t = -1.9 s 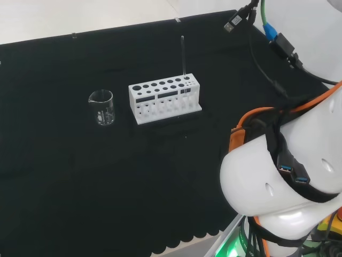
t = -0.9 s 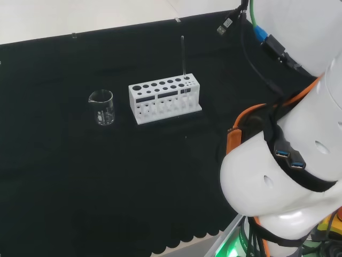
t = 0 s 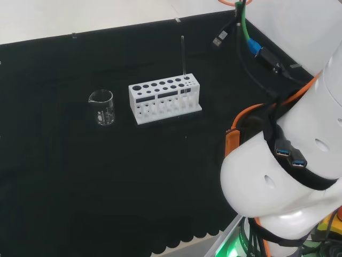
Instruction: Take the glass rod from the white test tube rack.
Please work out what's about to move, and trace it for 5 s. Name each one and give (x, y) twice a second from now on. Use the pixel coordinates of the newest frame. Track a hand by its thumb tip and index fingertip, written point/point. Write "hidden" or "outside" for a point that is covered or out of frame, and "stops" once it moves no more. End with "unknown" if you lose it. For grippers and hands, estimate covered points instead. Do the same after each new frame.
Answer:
white robot hand: outside outside (172, 4)/(176, 0) (169, 9)/(175, 0) (168, 17)/(175, 4) (168, 21)/(175, 8) (168, 24)/(174, 11) (168, 26)/(174, 14) (170, 32)/(175, 20) (172, 38)/(177, 26) (174, 42)/(178, 32)

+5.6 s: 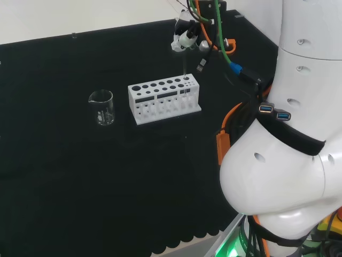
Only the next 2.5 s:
clear glass rod: (185, 71) (185, 70) (185, 69) (184, 64) (185, 52) (186, 47)
white robot hand: (176, 48)/(180, 39) (177, 48)/(183, 42) (179, 48)/(185, 44) (180, 43)/(187, 41) (181, 31)/(188, 29) (181, 25)/(189, 22)

